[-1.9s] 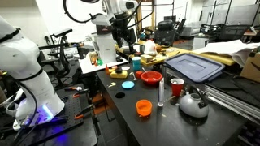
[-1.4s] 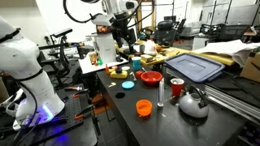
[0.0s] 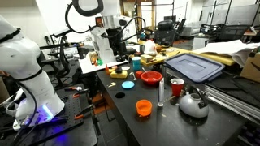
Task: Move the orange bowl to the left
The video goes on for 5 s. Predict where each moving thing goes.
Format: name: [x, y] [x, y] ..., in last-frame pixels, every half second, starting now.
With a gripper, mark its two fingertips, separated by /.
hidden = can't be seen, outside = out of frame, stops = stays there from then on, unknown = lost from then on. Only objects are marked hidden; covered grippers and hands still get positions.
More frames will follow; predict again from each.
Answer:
orange bowl: [144, 108] [144, 108] [144, 108] [144, 108] [144, 108] [144, 108] [144, 108] [145, 108] [143, 100] [135, 89] [126, 80]
gripper: [124, 60]/[116, 55] [125, 71]/[120, 65] [128, 82]/[122, 77] [131, 89]/[124, 84] [138, 94]/[131, 89] [144, 101]/[136, 96] [145, 106]/[139, 101] [142, 107]/[140, 106] [140, 97]/[140, 97] [132, 87]/[132, 87] [122, 79]/[122, 79]

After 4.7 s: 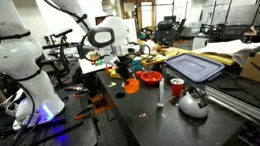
orange bowl: [131, 86] [124, 77] [118, 71] [114, 68] [111, 65] [109, 66] [110, 68] [111, 71] [112, 74] [112, 75] [112, 76]
gripper: [128, 84]/[128, 84] [120, 76]/[119, 76] [115, 70]/[115, 70] [111, 67]/[111, 67] [108, 65]/[107, 65] [105, 66]/[105, 66] [106, 66]/[106, 66] [108, 71]/[107, 71] [109, 73]/[109, 72] [109, 74]/[109, 74] [112, 76]/[112, 76]

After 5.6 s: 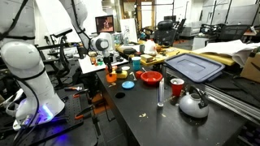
gripper: [111, 76]/[111, 76] [110, 78]/[110, 78] [109, 76]/[109, 76] [109, 75]/[109, 73] [112, 71]/[110, 67] [116, 67]/[110, 65] [122, 60]/[114, 59] [123, 54]/[116, 53] [122, 54]/[116, 53] [122, 56]/[116, 54] [123, 57]/[117, 55]

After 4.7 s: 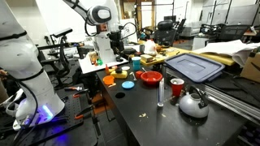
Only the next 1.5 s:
gripper: [122, 56]/[116, 54] [124, 57]/[118, 55] [127, 55]/[122, 53] [131, 51]/[126, 50]

